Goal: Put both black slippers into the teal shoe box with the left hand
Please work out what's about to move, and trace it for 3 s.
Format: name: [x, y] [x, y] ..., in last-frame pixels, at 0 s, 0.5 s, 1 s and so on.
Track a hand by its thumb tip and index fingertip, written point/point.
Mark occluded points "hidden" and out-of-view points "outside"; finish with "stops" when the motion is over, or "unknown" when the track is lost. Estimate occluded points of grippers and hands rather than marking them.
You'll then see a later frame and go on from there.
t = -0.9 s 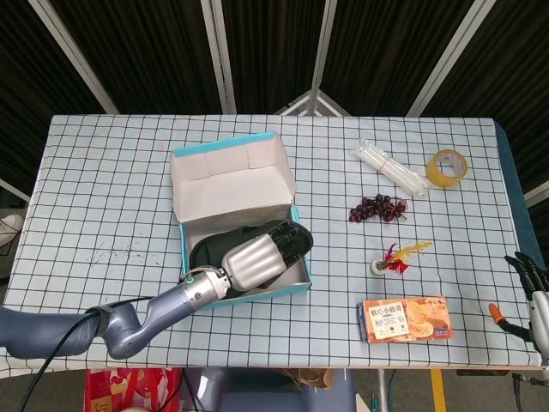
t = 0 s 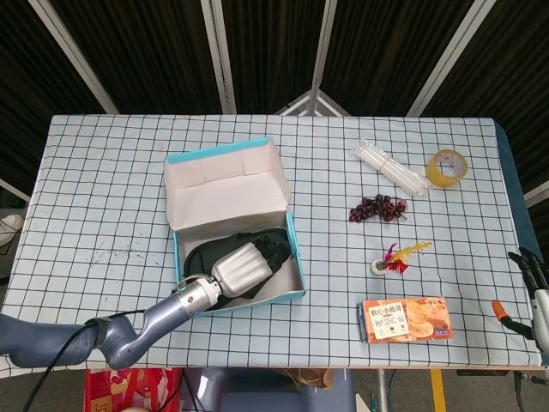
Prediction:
teal shoe box: [232, 227] [223, 233] [217, 234] stops
black slipper: [244, 270] [236, 277] stops
left robot hand: [253, 282]/[266, 243] [244, 291]/[261, 243] [243, 286]/[257, 234] [241, 274]/[257, 217] [226, 270]/[239, 212] [163, 284]/[159, 219] [95, 290]/[74, 215]
right robot hand: [494, 301]/[509, 252] [496, 299]/[511, 251] [495, 297]/[510, 249] [494, 297]/[510, 249] [495, 298]/[510, 250] [491, 303]/[504, 253] [487, 307]/[496, 257]

